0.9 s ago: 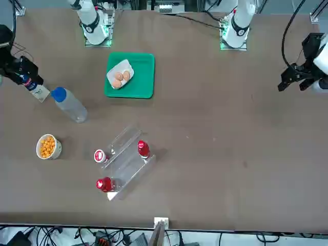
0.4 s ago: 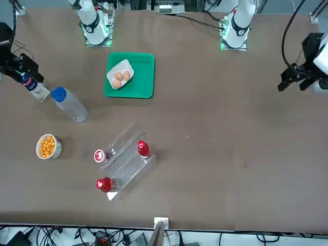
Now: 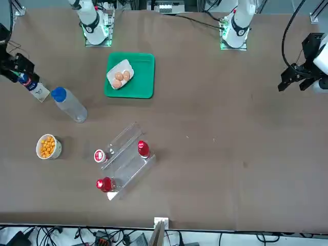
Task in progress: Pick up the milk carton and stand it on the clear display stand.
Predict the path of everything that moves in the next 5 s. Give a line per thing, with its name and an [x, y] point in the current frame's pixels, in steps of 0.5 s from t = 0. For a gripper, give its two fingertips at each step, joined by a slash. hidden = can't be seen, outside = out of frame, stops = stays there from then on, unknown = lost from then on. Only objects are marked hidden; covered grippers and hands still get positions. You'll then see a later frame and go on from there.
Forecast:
blue and white milk carton: [32, 86] [32, 86] [32, 86] [32, 86] [32, 86] [32, 86] [32, 86] [32, 85] [27, 86] [18, 95] [34, 109]
left gripper: [38, 80]/[15, 82] [26, 74]/[4, 83] [19, 67]/[1, 79] [17, 63]/[2, 77] [21, 65]/[7, 80] [25, 68]/[13, 82] [29, 71]/[18, 85] [30, 74]/[21, 86] [23, 75]/[15, 86] [11, 82]/[4, 93] [27, 96]/[19, 107]

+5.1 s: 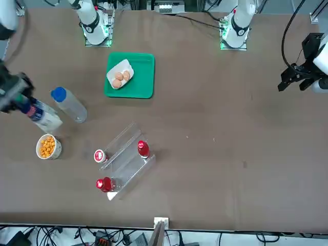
blue and white milk carton: [40, 113] [79, 130] [93, 136] [106, 142] [115, 148] stops
left gripper: [33, 100]/[25, 111] [76, 117]/[68, 129] [91, 125]/[83, 136] [106, 132]/[98, 144] [117, 139]/[108, 151] [120, 142]/[111, 154] [121, 140]/[110, 155] [120, 138]/[105, 154] [113, 136]/[96, 150] [91, 123]/[71, 135] [63, 103]/[40, 111]

